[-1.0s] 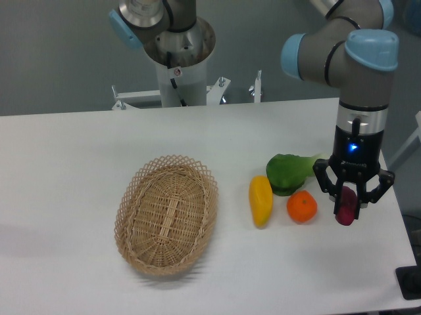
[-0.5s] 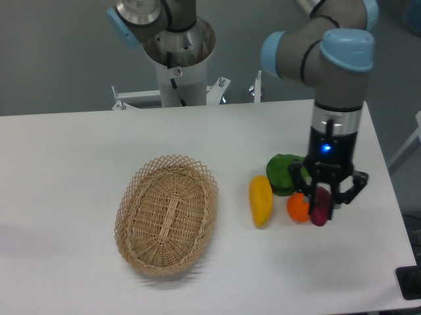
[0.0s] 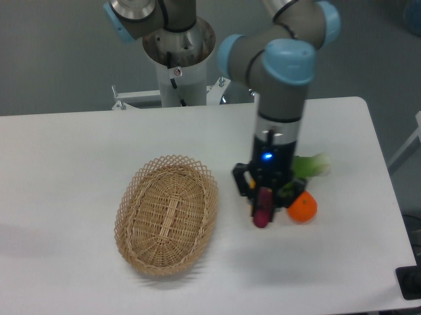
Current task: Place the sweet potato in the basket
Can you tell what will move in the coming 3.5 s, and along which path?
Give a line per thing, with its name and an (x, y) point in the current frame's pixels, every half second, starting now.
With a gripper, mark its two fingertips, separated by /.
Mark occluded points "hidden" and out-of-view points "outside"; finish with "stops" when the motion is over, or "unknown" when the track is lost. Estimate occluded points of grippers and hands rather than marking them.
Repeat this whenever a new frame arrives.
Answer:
purple sweet potato: (263, 207) (199, 213) (170, 213) (171, 216) (175, 218) stops
gripper: (270, 219)/(255, 214) (208, 219)/(195, 216) (171, 226)/(160, 221) (166, 229)/(148, 220) (184, 241)/(153, 227) (263, 246)/(223, 236) (329, 229)/(283, 220) (342, 205)/(299, 189)

